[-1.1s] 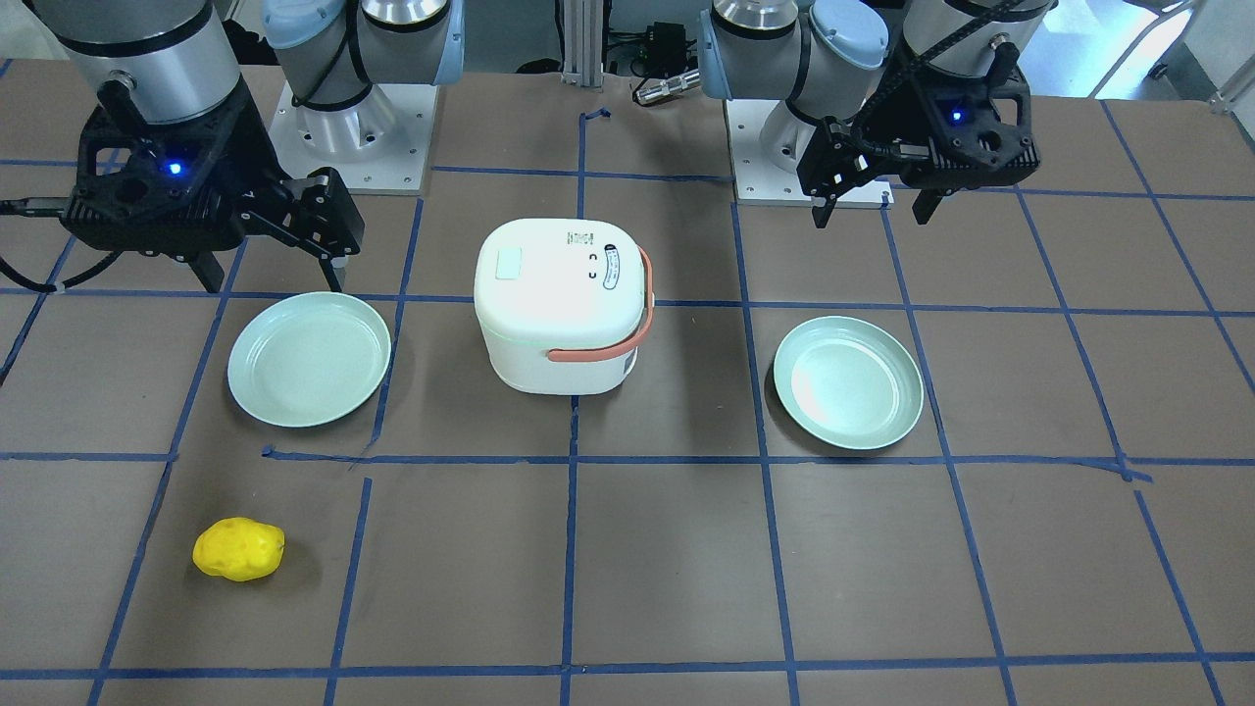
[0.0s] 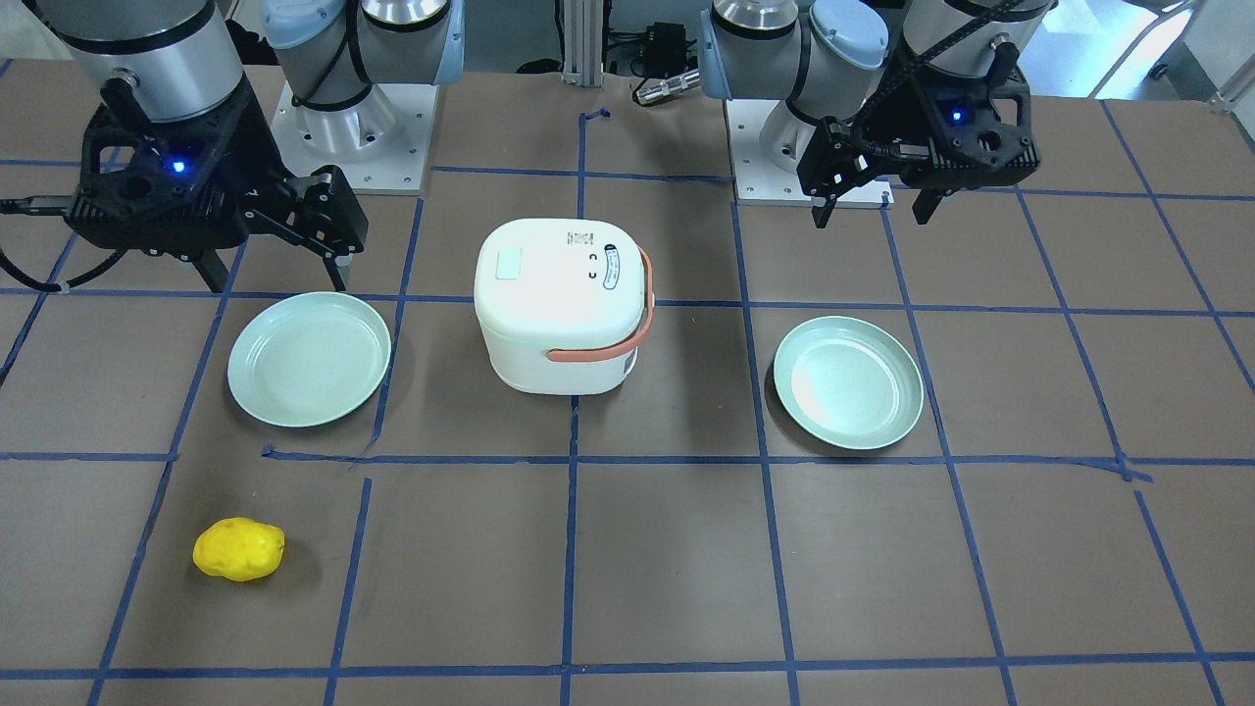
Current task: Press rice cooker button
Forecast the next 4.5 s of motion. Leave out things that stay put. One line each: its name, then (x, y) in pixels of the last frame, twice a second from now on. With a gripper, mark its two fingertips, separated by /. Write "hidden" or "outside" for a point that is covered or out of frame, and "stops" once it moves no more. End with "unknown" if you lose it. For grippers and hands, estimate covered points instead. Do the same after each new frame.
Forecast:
white rice cooker lid: (561, 273) (561, 273) (561, 273) (561, 273) (561, 273) (566, 269) (592, 253) (618, 237) (637, 225) (636, 225)
robot's right gripper: (338, 283)/(226, 284) (342, 283)/(230, 284) (396, 267)/(323, 271) (468, 259)/(464, 259) (500, 270)/(498, 270) (509, 266)/(506, 266) (506, 269)/(496, 269) (496, 281)/(419, 282) (394, 296)/(288, 297) (318, 292)/(204, 289)

